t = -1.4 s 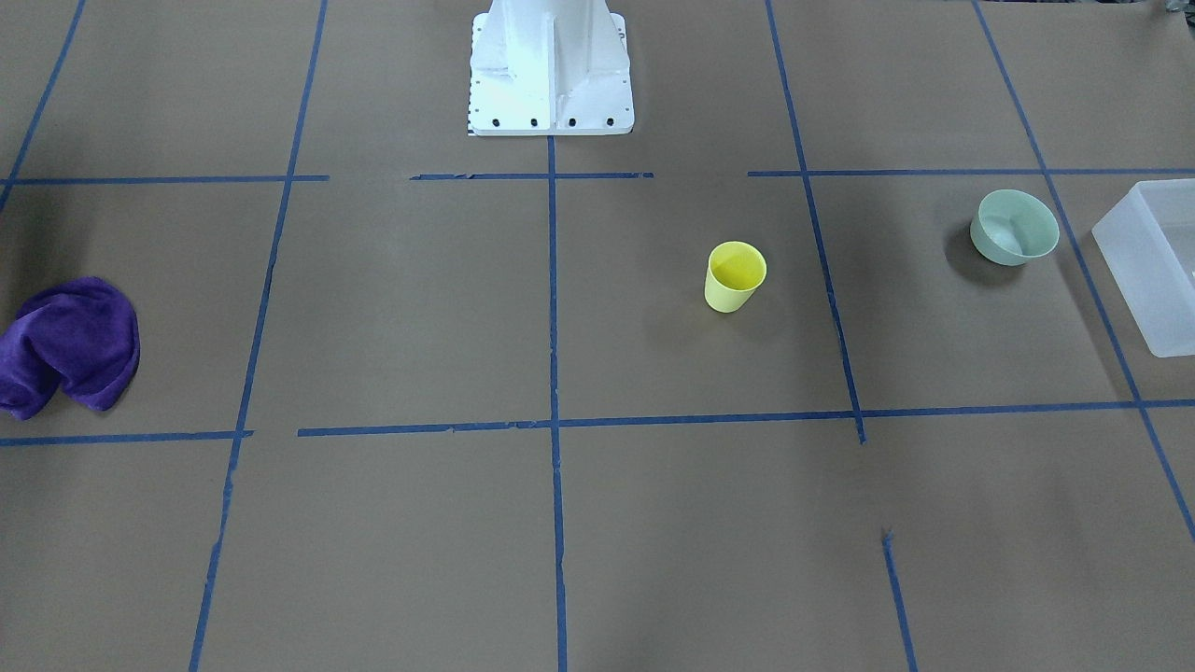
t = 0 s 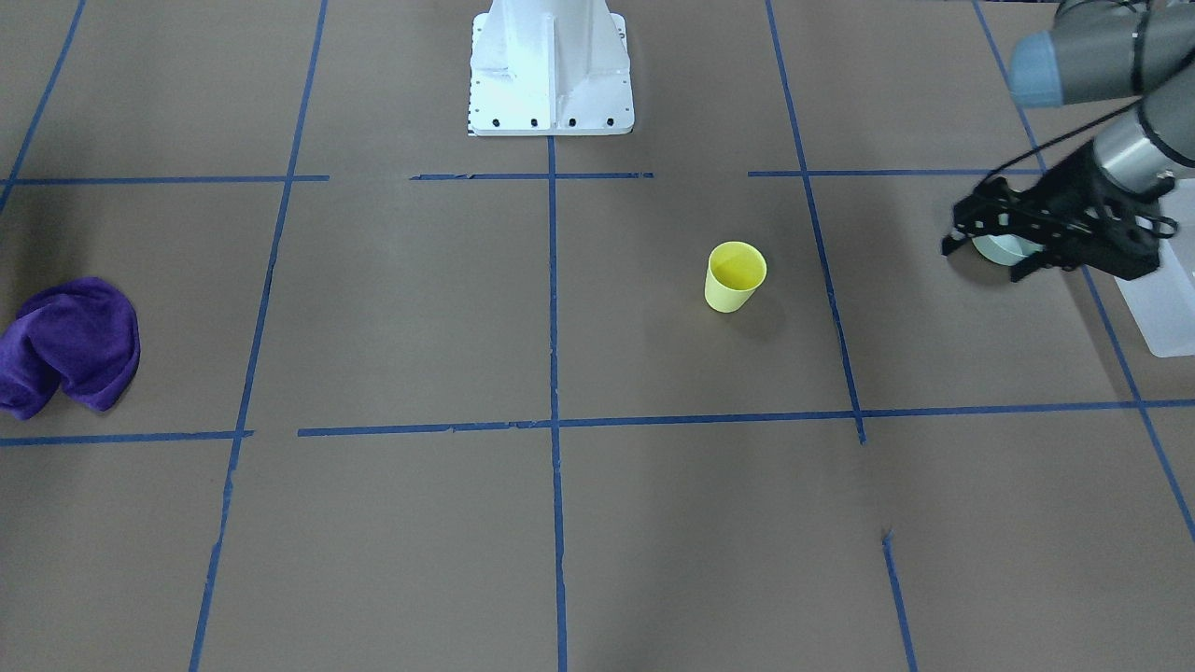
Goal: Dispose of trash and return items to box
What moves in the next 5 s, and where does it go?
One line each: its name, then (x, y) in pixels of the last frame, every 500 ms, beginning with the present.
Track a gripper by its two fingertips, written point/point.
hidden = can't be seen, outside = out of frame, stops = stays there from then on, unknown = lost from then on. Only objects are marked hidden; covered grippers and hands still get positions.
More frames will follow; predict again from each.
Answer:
yellow cup: (734, 276) (734, 276) (734, 276) (735, 273) (739, 261) (743, 249) (940, 251) (1109, 256) hidden hidden hidden
robot's left gripper: (1009, 276)/(945, 251) (826, 224)/(767, 216) (798, 249)/(742, 254) (794, 263)/(740, 270) (767, 267)/(743, 270) (782, 239)/(780, 239) (1002, 240)/(1000, 240) outside outside outside outside

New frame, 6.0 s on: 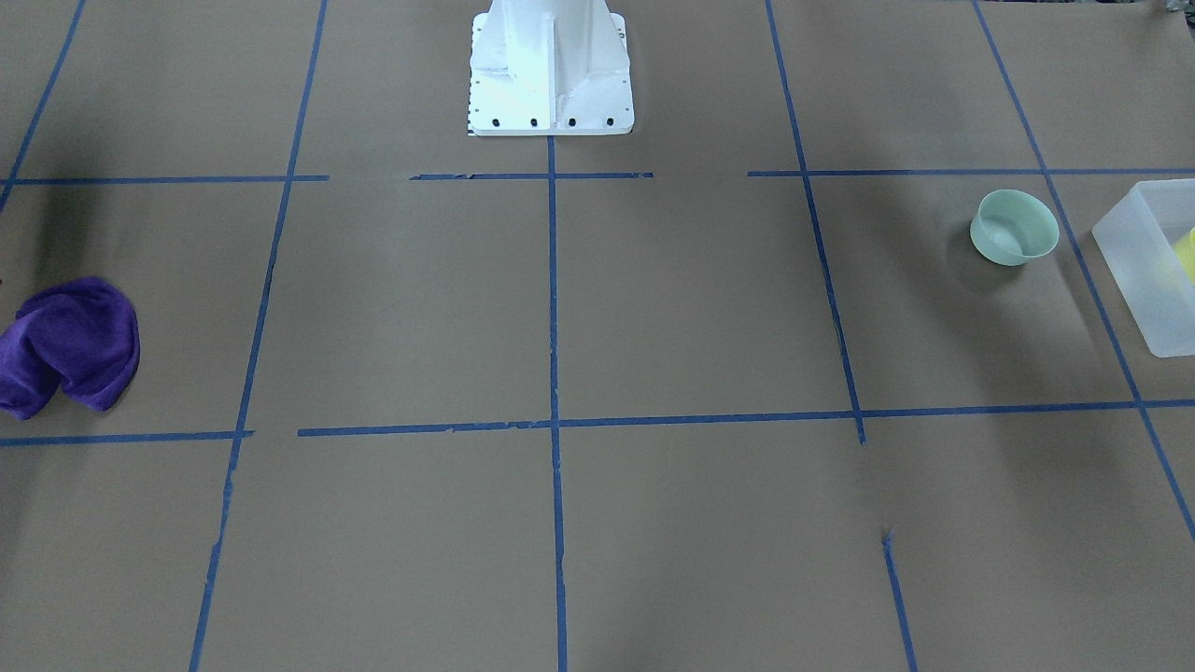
robot's left gripper: outside outside outside (1188, 264)/(1123, 242) (1086, 277)/(1028, 254) (1076, 278)/(1019, 256) (1069, 281)/(1012, 260) (1080, 265)/(1018, 250) (1095, 231)/(1036, 214) (1072, 238)/(1018, 220) (1048, 240)/(1026, 233)
robot's right gripper: (21, 292)/outside (70, 313)/(6, 311) (79, 324)/(26, 322) (42, 327)/(35, 326) outside outside outside outside outside stops

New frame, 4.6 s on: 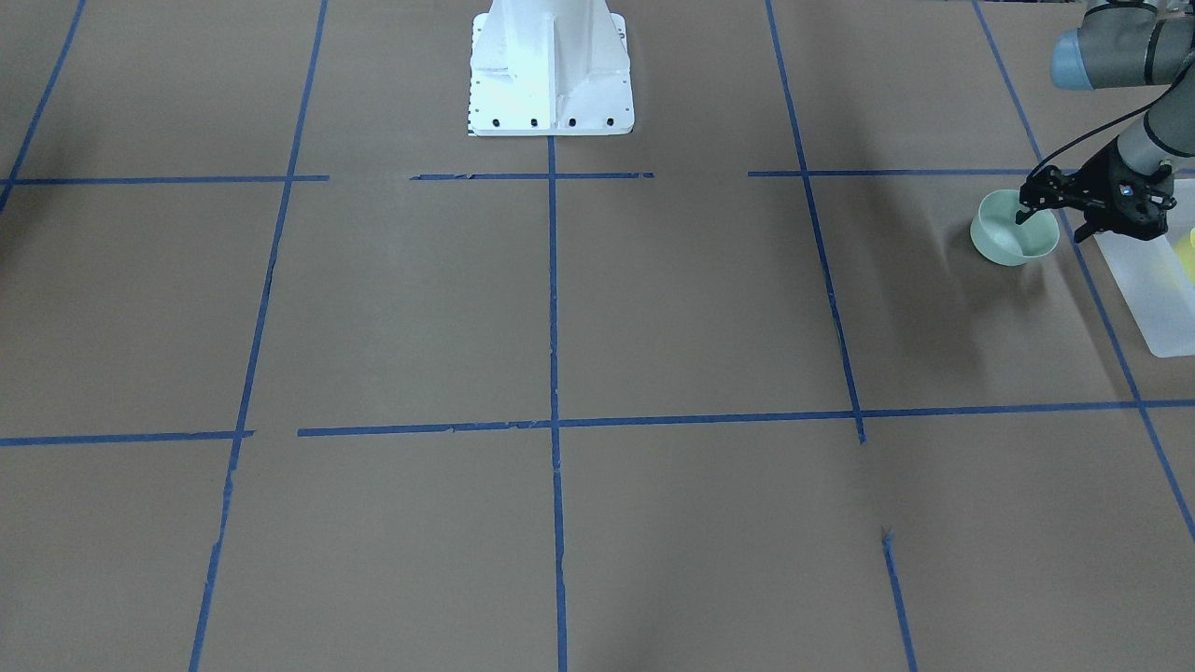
pale green bowl: (1014, 228) (1012, 227) (1010, 226) (1023, 222) (1038, 217) (1051, 213) hidden hidden hidden hidden hidden
robot's left gripper: (1069, 240)/(1015, 222) (1043, 239)/(1030, 234) (1043, 239)/(1031, 235) (1039, 239)/(1033, 237) (1017, 231)/(1014, 230) (1120, 238)/(1117, 238) outside outside outside outside outside

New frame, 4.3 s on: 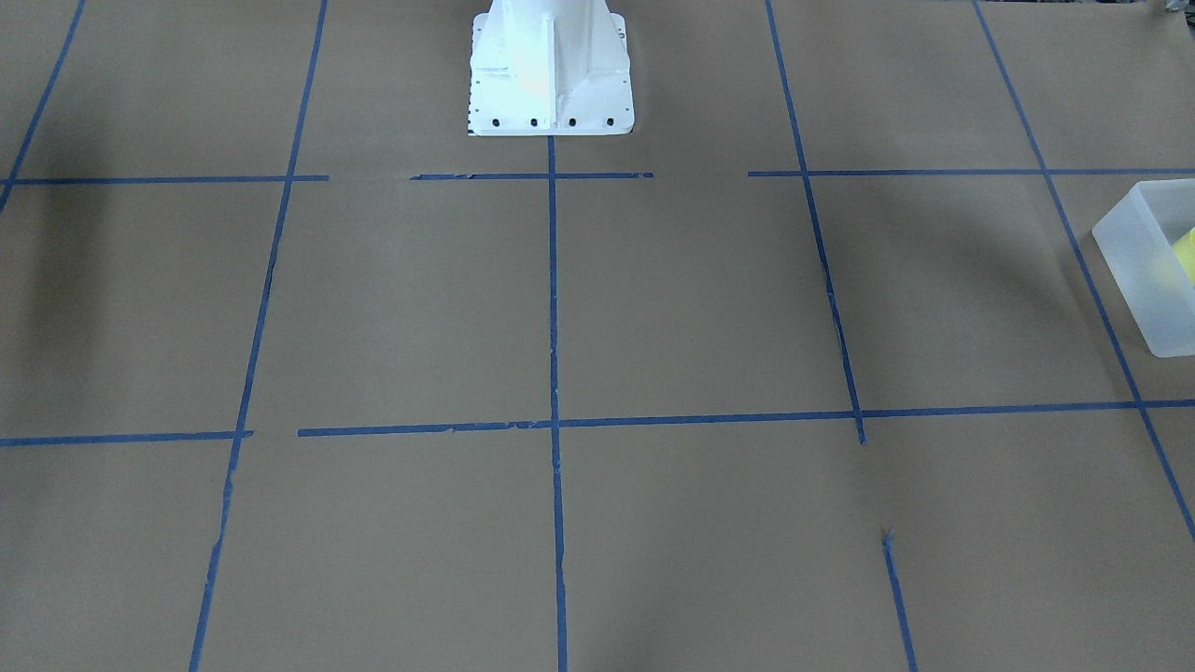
robot's left gripper: outside outside outside outside outside outside/(1152, 238) outside/(1150, 213) outside/(1167, 177) outside/(1177, 180) outside/(1188, 206) outside

